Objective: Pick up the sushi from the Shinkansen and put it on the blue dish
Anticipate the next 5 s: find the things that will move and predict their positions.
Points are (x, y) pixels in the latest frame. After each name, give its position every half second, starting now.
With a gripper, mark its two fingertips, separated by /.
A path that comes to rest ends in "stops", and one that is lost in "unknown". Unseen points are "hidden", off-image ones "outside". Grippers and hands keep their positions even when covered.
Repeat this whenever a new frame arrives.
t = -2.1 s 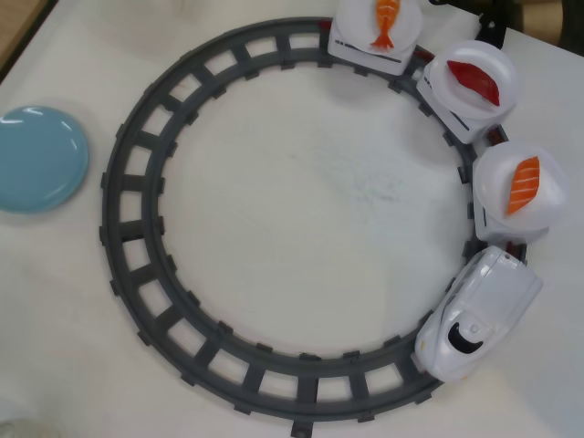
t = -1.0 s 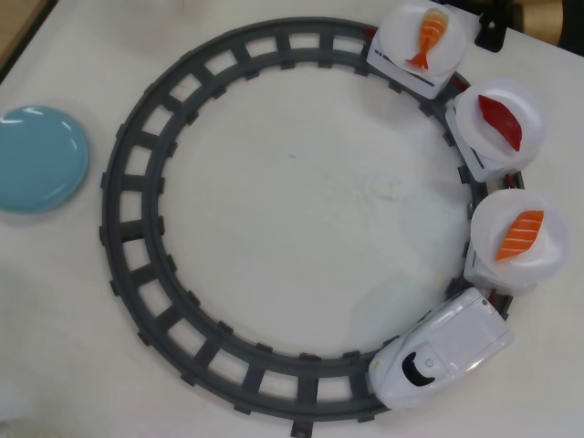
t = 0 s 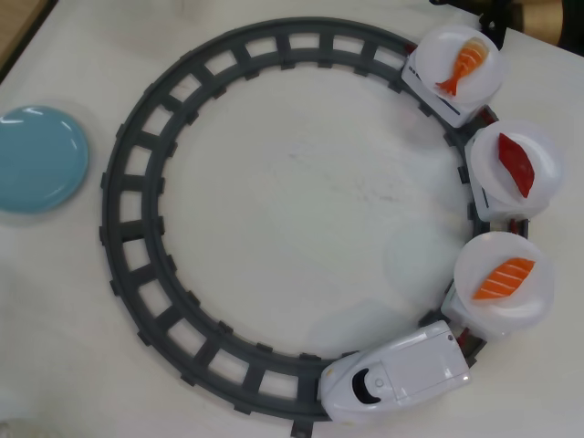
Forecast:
orange salmon sushi: (505, 279) (492, 299) (477, 318) (459, 336) (438, 350) (416, 362) (392, 372) (366, 378) (339, 381) (312, 383) (286, 380)
red tuna sushi: (516, 164) (518, 186) (519, 208) (516, 230) (510, 252) (502, 274) (490, 293) (475, 311) (458, 328) (438, 343) (417, 355)
shrimp sushi: (465, 65) (480, 80) (493, 98) (504, 117) (512, 138) (518, 159) (521, 181) (522, 204) (520, 227) (515, 250) (506, 272)
white toy Shinkansen engine: (395, 374) (370, 381) (344, 385) (317, 387) (290, 384) (265, 378) (242, 370) (220, 358) (198, 343) (179, 327) (162, 310)
train car with white plate: (502, 284) (490, 304) (475, 322) (458, 338) (437, 353) (415, 365) (392, 374) (366, 381) (340, 385) (313, 385) (287, 382)
train car with white plate: (514, 169) (519, 190) (521, 212) (518, 235) (513, 257) (505, 278) (493, 298) (478, 317) (461, 334) (442, 349) (421, 362)
train car with white plate: (454, 73) (469, 89) (483, 107) (495, 126) (506, 145) (513, 164) (518, 185) (521, 207) (519, 229) (514, 252) (506, 274)
white robot gripper: outside outside outside outside (108, 203)/(108, 265) (169, 262)/(166, 325) (247, 345)/(232, 402) (278, 366)/(258, 422) (305, 362)/(284, 417) (313, 348)/(293, 407) (293, 349)/(279, 397)

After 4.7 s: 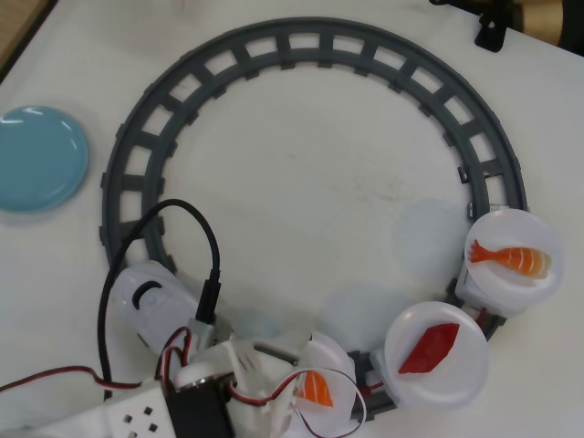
orange salmon sushi: (301, 383) (276, 378) (253, 346) (210, 291) (91, 171) (1, 164) (1, 156) (6, 164) (12, 176) stops
red tuna sushi: (430, 349) (408, 360) (386, 367) (363, 373) (337, 375) (312, 375) (286, 371) (260, 364) (236, 354) (212, 341) (192, 326)
shrimp sushi: (512, 259) (503, 281) (492, 298) (479, 316) (463, 333) (444, 348) (421, 361) (396, 370) (370, 377) (343, 380) (314, 380)
white toy Shinkansen engine: (172, 321) (156, 303) (147, 285) (138, 267) (132, 245) (128, 222) (125, 198) (125, 176) (130, 155) (137, 136) (147, 119)
train car with white plate: (302, 384) (277, 381) (256, 372) (233, 364) (208, 351) (188, 336) (169, 318) (153, 298) (140, 277) (129, 255) (124, 232)
train car with white plate: (434, 355) (412, 366) (391, 374) (369, 381) (342, 385) (316, 385) (288, 381) (262, 375) (237, 366) (213, 353) (193, 338)
train car with white plate: (511, 261) (503, 282) (492, 299) (480, 316) (464, 333) (446, 349) (423, 362) (399, 372) (374, 380) (348, 384) (320, 385)
white robot gripper: (308, 339)/(289, 402) (283, 357)/(272, 393) (258, 328)/(249, 361) (212, 275)/(205, 306) (85, 156)/(85, 187) (0, 151)/(0, 179) (1, 143)/(1, 170) (2, 143)/(5, 173) (0, 144)/(9, 174) outside outside

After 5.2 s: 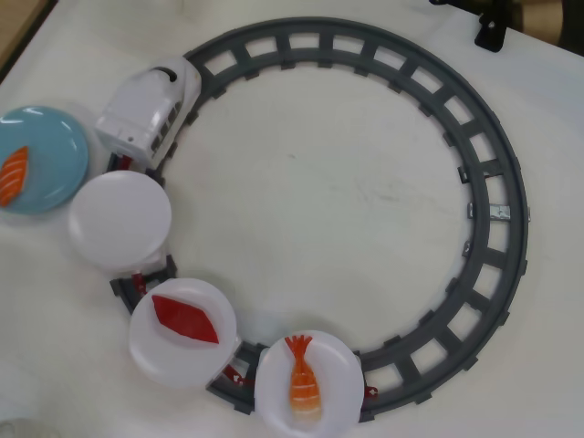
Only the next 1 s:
red tuna sushi: (184, 319) (168, 300) (151, 279)
shrimp sushi: (303, 381) (276, 377) (248, 369)
white toy Shinkansen engine: (151, 112) (162, 96) (177, 81)
train car with white plate: (121, 223) (119, 199) (120, 176)
train car with white plate: (184, 332) (165, 313) (149, 293)
train car with white plate: (309, 385) (282, 381) (255, 375)

